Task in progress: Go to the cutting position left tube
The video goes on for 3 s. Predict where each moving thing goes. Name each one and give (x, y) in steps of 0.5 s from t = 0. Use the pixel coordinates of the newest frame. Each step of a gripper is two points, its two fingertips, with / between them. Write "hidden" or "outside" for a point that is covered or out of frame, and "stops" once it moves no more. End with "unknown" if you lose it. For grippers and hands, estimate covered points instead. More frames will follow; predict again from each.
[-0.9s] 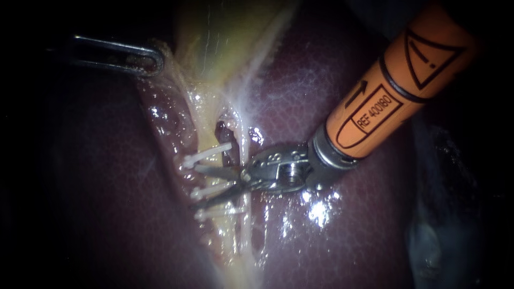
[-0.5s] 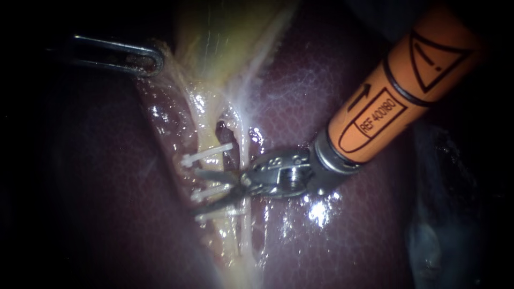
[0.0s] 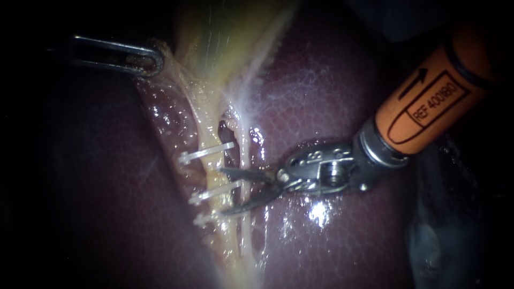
yellowish duct with white clips: (217, 183) (217, 183) (217, 183) (217, 183) (213, 185) (207, 186) (203, 188)
right gripper: (219, 169)/(221, 213) (229, 164)/(233, 205) (227, 155)/(231, 190) (207, 162)/(211, 191) (186, 170)/(196, 199) (166, 177)/(183, 208) (150, 183)/(173, 215)

